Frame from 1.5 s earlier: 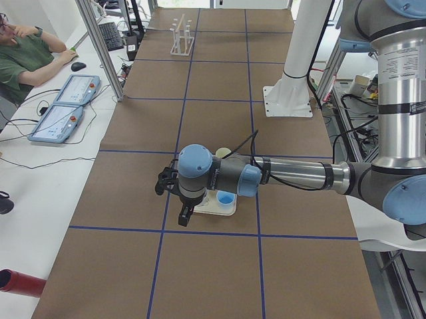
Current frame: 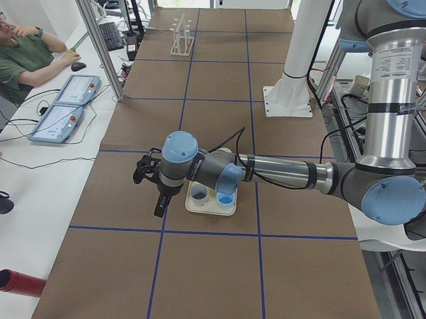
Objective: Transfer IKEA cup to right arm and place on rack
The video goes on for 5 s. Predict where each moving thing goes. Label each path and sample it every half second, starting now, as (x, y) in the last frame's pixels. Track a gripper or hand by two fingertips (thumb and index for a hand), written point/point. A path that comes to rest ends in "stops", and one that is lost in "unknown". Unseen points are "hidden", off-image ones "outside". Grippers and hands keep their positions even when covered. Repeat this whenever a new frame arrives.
grey cup: (199, 195) (199, 195) (199, 195) (199, 195) (199, 195) (199, 195) (199, 195) (199, 195) (199, 194) (195, 192) (187, 175)
hand on the left: (14, 33)/(6, 25) (14, 33)/(6, 24) (14, 33)/(6, 24) (15, 33)/(8, 26) (18, 34)/(12, 27) (23, 31)/(18, 26) (26, 26)/(21, 20) (27, 19)/(21, 12) (27, 13)/(22, 6) (28, 14)/(21, 7) (30, 14)/(24, 9)
robot's left gripper: (160, 212)/(170, 190) (159, 213)/(169, 190) (174, 206)/(184, 187) (186, 208)/(193, 188) (192, 210)/(197, 191) (195, 209)/(198, 196) (197, 204)/(198, 200) (198, 204)/(199, 200) (199, 201)/(199, 200) (198, 198)/(198, 197) (180, 192)/(181, 191)
robot's right gripper: (221, 6)/(221, 1) (221, 6)/(221, 1) (220, 9)/(219, 4) (218, 21)/(217, 15) (218, 25)/(217, 19) (218, 26)/(217, 20) (219, 26)/(218, 20) (219, 26)/(218, 20) (219, 26)/(218, 20) (217, 26)/(216, 20) (207, 30)/(203, 26)

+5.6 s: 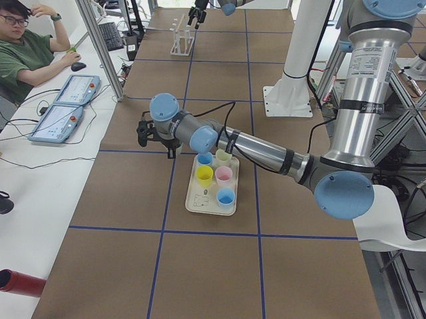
hand on the left: (33, 15)/(29, 11) (30, 13)/(25, 9) (27, 12)/(21, 7) (26, 11)/(19, 7) (26, 13)/(19, 8) (25, 15)/(19, 9) (25, 16)/(19, 10) (24, 16)/(18, 10) (24, 16)/(18, 10) (19, 20)/(13, 14) (12, 27)/(4, 21)
robot's left gripper: (173, 150)/(173, 150) (180, 117)/(180, 116) (184, 94)/(184, 94) (188, 79)/(188, 79) (191, 65)/(190, 65) (197, 57)/(196, 56) (203, 54)/(203, 54) (207, 54)/(206, 54) stops
robot's right gripper: (196, 31)/(189, 27) (192, 37)/(183, 33) (198, 50)/(187, 46) (205, 58)/(193, 52) (211, 61)/(197, 54) (212, 61)/(198, 53) stops

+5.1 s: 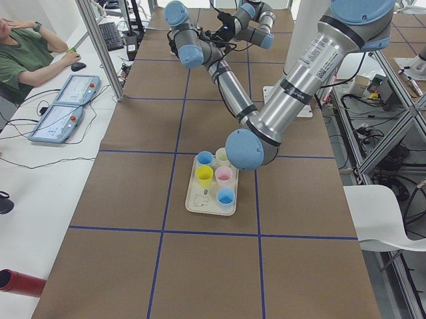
grey cup: hidden hidden hidden hidden hidden hidden hidden hidden (189, 19) (192, 7) (192, 5)
robot's left gripper: (207, 52)/(207, 52) (207, 52)/(207, 52) (207, 52)/(207, 52) (208, 52)/(207, 50) (208, 56)/(198, 41) (196, 65)/(188, 47) (183, 109)/(182, 90) (181, 139)/(183, 119) (179, 149)/(183, 129) (181, 151)/(185, 131) (182, 150)/(186, 130)
robot's right gripper: (211, 60)/(198, 50) (211, 59)/(199, 50) (211, 59)/(199, 51) (210, 59)/(200, 52) (209, 59)/(199, 51) (207, 56)/(198, 48) (200, 54)/(192, 46) (195, 41)/(187, 34) (194, 22)/(186, 15) (196, 7)/(188, 2) outside

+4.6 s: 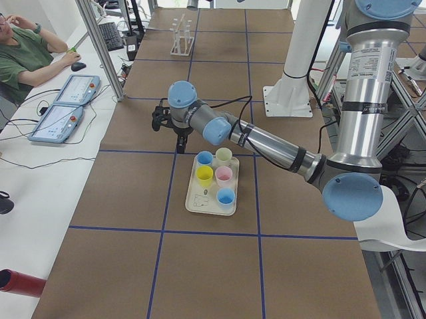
grey cup: (192, 3) (192, 5) (191, 7) (190, 12) (189, 18) (189, 22) (189, 25) (189, 28) stops
robot's left gripper: (182, 150)/(186, 131) (183, 150)/(186, 130) (183, 150)/(186, 131) (183, 151)/(186, 131) (183, 151)/(186, 131) (183, 151)/(186, 132) (183, 151)/(186, 132) (183, 151)/(186, 131) (179, 158)/(184, 139) (184, 170)/(192, 152) (197, 180)/(203, 162)
robot's right gripper: (196, 4)/(188, 0) outside (192, 4)/(185, 7) (191, 7)/(184, 11) (191, 10)/(184, 13) (192, 10)/(183, 15) (191, 10)/(181, 15) (189, 16)/(178, 17) (194, 25)/(182, 19) (199, 32)/(189, 23) (202, 43)/(194, 35)

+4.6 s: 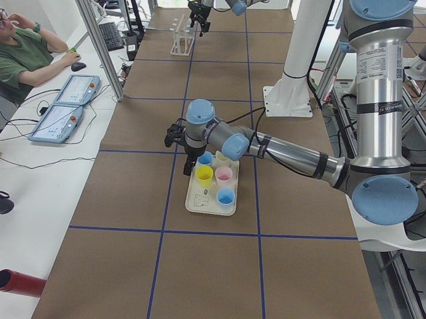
yellow cup: (204, 175) (204, 175) (204, 175) (204, 175) (204, 175) (197, 166) (191, 158) (184, 149) (184, 118) hidden hidden
robot's left gripper: (187, 172)/(194, 154) (199, 182)/(205, 166) (199, 192)/(204, 176) (201, 190)/(205, 176) (203, 186)/(206, 177) (206, 180)/(206, 180) (193, 176)/(193, 175) (183, 155)/(183, 155) (186, 120)/(186, 120) (189, 90)/(189, 90) (196, 73)/(196, 73)
robot's right gripper: (200, 36)/(191, 27) (203, 44)/(195, 36) (204, 46)/(196, 38) (204, 46)/(196, 38) (204, 46)/(196, 38) (204, 46)/(196, 38) (204, 47)/(196, 39) (204, 47)/(195, 39) (201, 49)/(191, 41) (199, 55)/(188, 48) (201, 63)/(188, 56)

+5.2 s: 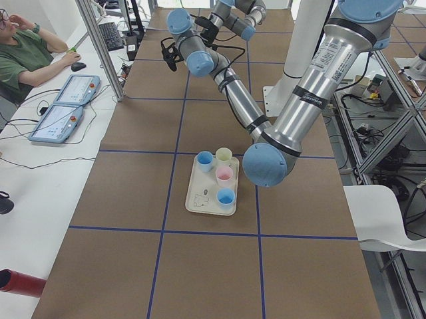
robot's left gripper: (197, 67)/(197, 67) (196, 60)/(195, 59) (199, 60)/(199, 59) (202, 59)/(202, 59) (202, 58)/(202, 58) (202, 58)/(202, 58) (202, 59)/(202, 58) (202, 59)/(202, 58) (202, 62)/(198, 55) (200, 66)/(192, 49) (191, 74)/(185, 56)

